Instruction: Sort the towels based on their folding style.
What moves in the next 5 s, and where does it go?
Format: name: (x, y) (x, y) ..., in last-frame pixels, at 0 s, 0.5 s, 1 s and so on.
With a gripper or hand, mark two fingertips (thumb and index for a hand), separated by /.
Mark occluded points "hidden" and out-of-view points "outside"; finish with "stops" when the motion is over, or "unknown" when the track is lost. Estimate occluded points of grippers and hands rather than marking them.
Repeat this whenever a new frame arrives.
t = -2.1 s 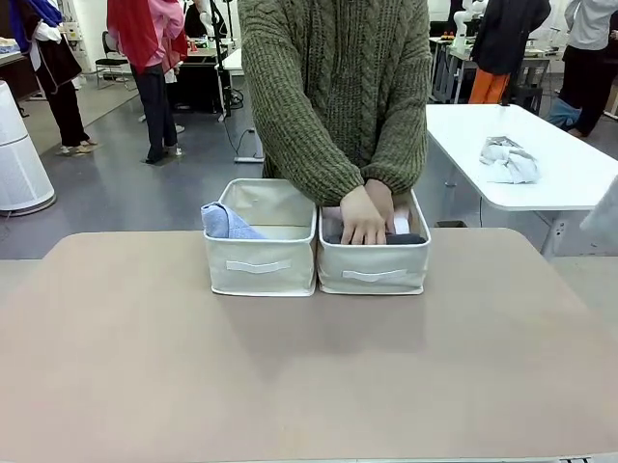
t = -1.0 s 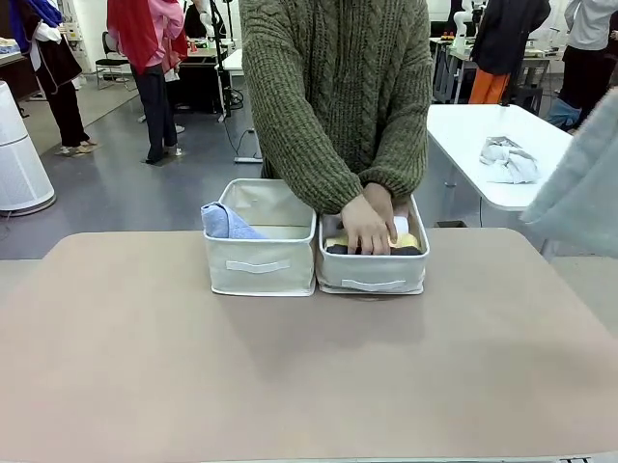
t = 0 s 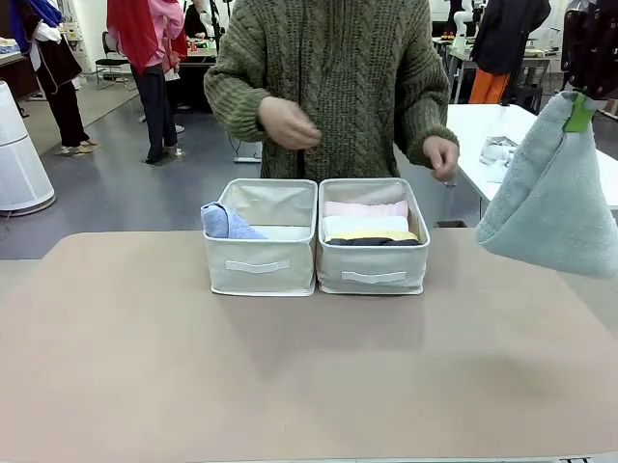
light teal towel: (550, 205) (461, 176) (312, 149) (286, 151) (275, 154) (265, 157) (262, 166) (265, 178) (267, 191) (268, 203) (268, 207)
hand on the left: (311, 132)/(320, 136) (241, 188)/(237, 200) outside outside outside outside outside outside outside outside outside
hand on the right: (438, 168)/(435, 175) outside outside (429, 229)/(433, 240) (429, 230)/(433, 241) (429, 232)/(433, 242) outside outside outside outside outside
robot's right gripper: (565, 125)/(570, 129) (442, 93)/(446, 97) (284, 87)/(286, 91) (272, 91)/(274, 94) (270, 96)/(271, 99) (252, 105)/(253, 108) (239, 113)/(240, 116) (245, 127)/(245, 130) (252, 145)/(252, 147) (258, 162)/(259, 164) (256, 164)/(256, 167)

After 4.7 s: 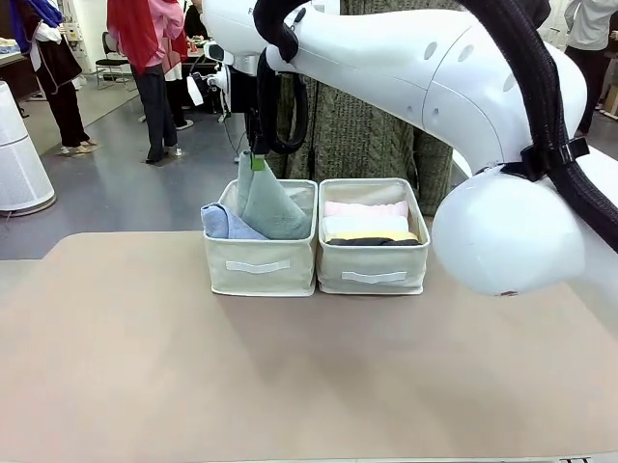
light teal towel: (268, 207) (268, 206) (268, 206) (275, 203) (277, 208) (279, 210) (278, 209) (267, 202) (265, 194) (263, 187) (271, 198)
robot's right gripper: (256, 167)/(257, 169) (256, 165)/(257, 167) (256, 166)/(257, 168) (269, 158)/(269, 161) (276, 167)/(276, 170) (282, 170)/(282, 172) (286, 172)/(285, 174) (246, 150)/(246, 152) (236, 146)/(236, 148) (246, 142)/(246, 144) (271, 150)/(271, 152)

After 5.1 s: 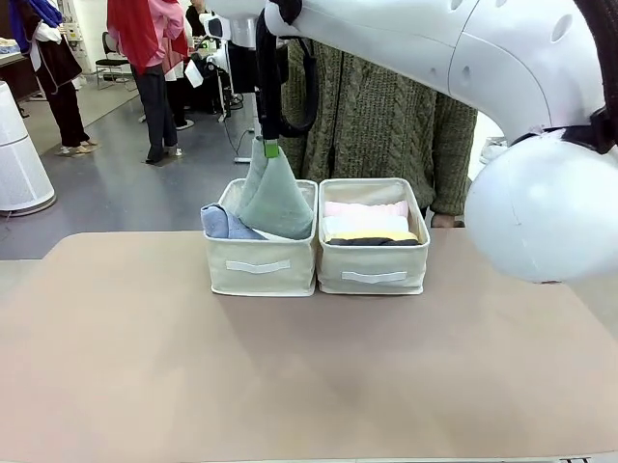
light teal towel: (273, 201) (269, 196) (272, 200) (267, 211) (267, 215) (269, 219) (265, 219) (256, 216) stops
robot's right gripper: (272, 154)/(272, 156) (264, 144)/(264, 147) (271, 153)/(270, 155) (252, 181)/(253, 183) (257, 184)/(257, 186) (265, 193)/(265, 195) (258, 189)/(262, 197) (257, 178)/(265, 197) (263, 178)/(272, 197) (387, 159)/(387, 171) (507, 167)/(498, 188)

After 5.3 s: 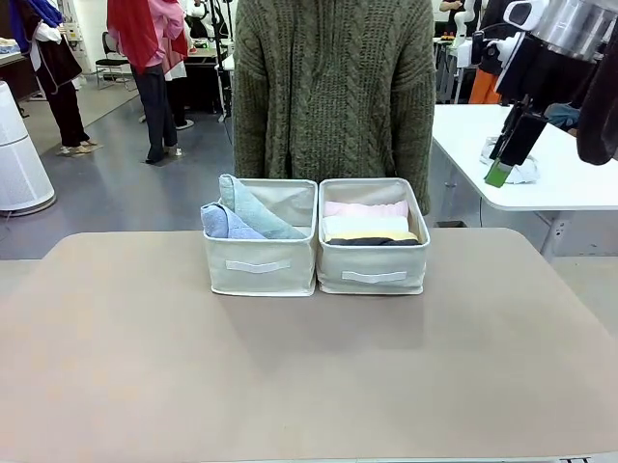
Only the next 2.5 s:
robot's right gripper: (497, 162)/(491, 184) (512, 155)/(513, 176) outside outside outside outside

